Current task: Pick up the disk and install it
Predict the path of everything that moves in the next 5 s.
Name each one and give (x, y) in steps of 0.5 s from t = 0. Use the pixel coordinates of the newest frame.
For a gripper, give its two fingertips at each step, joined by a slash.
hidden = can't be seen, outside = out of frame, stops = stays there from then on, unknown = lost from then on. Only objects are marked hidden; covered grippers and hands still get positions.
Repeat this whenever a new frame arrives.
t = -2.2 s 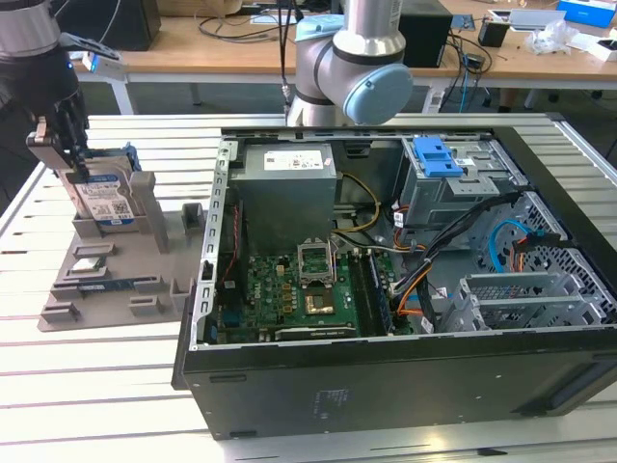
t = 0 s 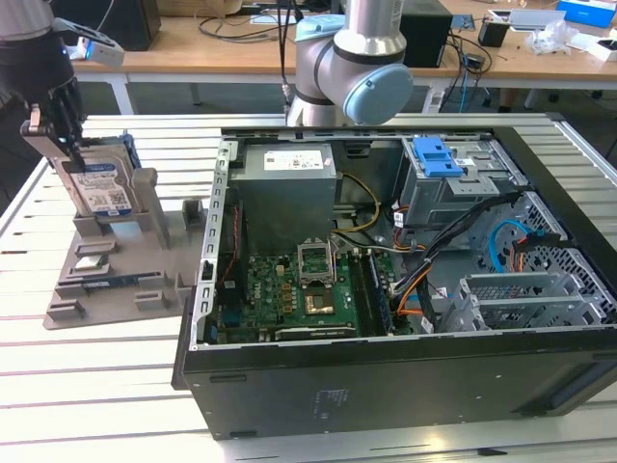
hard disk in blue caddy: (101, 178) (99, 173) (96, 169) (94, 164) (91, 158) (89, 154) (88, 152) (87, 150) (83, 140) (80, 131) (76, 121)
black robot gripper: (74, 172)/(78, 164) (71, 166)/(75, 158) (68, 160)/(72, 152) (65, 154)/(69, 146) (62, 148)/(66, 140) (59, 143)/(63, 135) (58, 140)/(61, 132) (56, 137)/(60, 129) (51, 127)/(55, 119) (46, 117)/(50, 109) (41, 107)/(45, 100)

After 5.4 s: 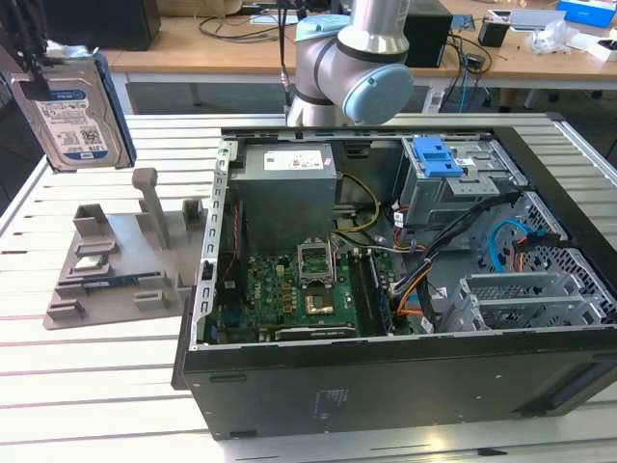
hard disk in blue caddy: (73, 114) (68, 104) (63, 90) (55, 73) (51, 61) (48, 51) (45, 41) (41, 31) (53, 32) (65, 32) (88, 32)
black robot gripper: (38, 98)/(41, 92) (31, 87)/(35, 80) (23, 72)/(28, 66) (13, 53)/(18, 46) outside outside outside outside outside outside outside

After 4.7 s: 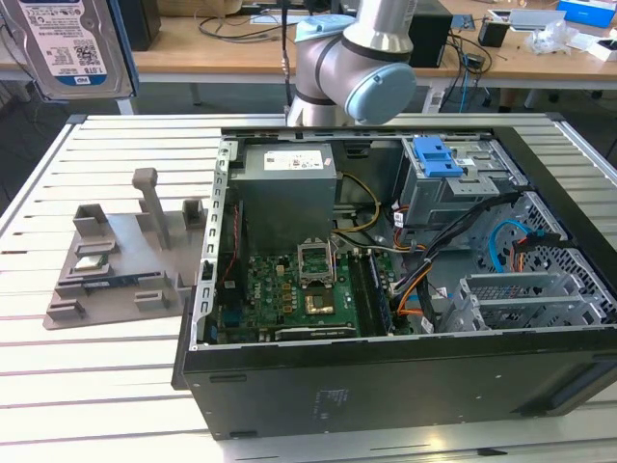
hard disk in blue caddy: (70, 32) (99, 32) (120, 34) (129, 38) (138, 42) (147, 46) (161, 51) (173, 54) (181, 55) (195, 56) (212, 58)
black robot gripper: outside outside outside outside outside (110, 14)/(113, 8) (126, 18)/(129, 13) (139, 21)/(142, 16) (148, 22)/(151, 16) (164, 23)/(167, 17) (182, 24)/(184, 18)

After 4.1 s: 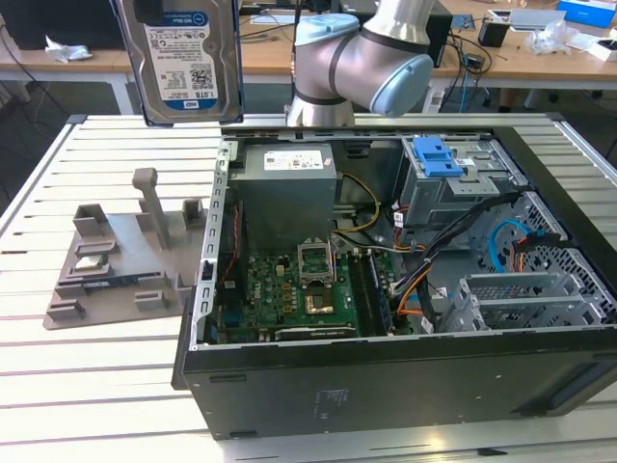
hard disk in blue caddy: (182, 55) (199, 56) (215, 58) (229, 59) (239, 60) (249, 61) (259, 61) (269, 62) (280, 62) (290, 63) (301, 63)
black robot gripper: (149, 22)/(152, 16) (168, 23)/(170, 18) (186, 24)/(188, 19) (201, 25)/(203, 20) (212, 26)/(214, 20) (222, 27)/(224, 21) (234, 27)/(236, 22) (245, 28)/(247, 22) (257, 28)/(258, 23) (268, 29)/(269, 23) (279, 30)/(280, 24)

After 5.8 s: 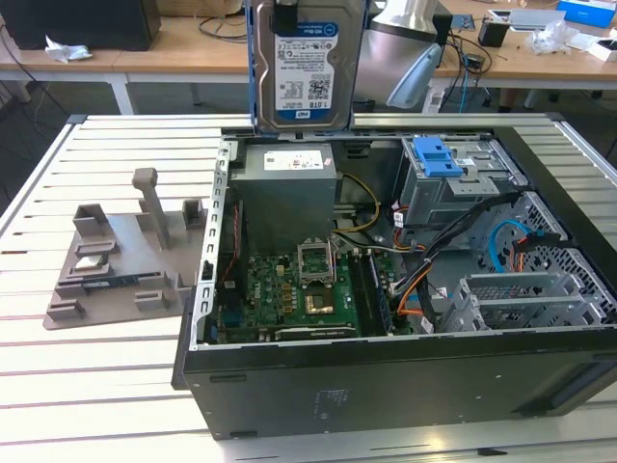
hard disk in blue caddy: (306, 67) (310, 73) (316, 78) (323, 83) (334, 87) (348, 89) (362, 89) (375, 94) (388, 100) (391, 109) (394, 117)
black robot gripper: (284, 33)/(285, 27) (289, 39)/(290, 33) (295, 45)/(296, 38) (302, 49)/(302, 43) (313, 53)/(313, 46) (328, 55)/(328, 48) (344, 56)/(343, 49) (358, 60)/(357, 54) (371, 68)/(370, 61) (374, 76)/(373, 69) (378, 85)/(377, 78)

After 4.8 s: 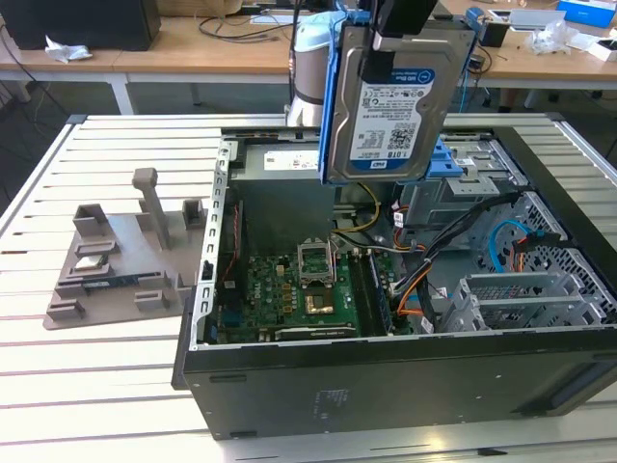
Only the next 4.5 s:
hard disk in blue caddy: (392, 114) (397, 123) (403, 132) (408, 140) (416, 149) (435, 159) (455, 170) (478, 179) (510, 189) (545, 197)
black robot gripper: (376, 81)/(375, 74) (381, 90)/(380, 83) (386, 100)/(385, 93) (391, 109)/(389, 102) (399, 118)/(398, 111) (421, 128)/(419, 120) (444, 141)/(441, 133) (470, 151)/(467, 142) (507, 163)/(503, 154) (548, 173)/(543, 165)

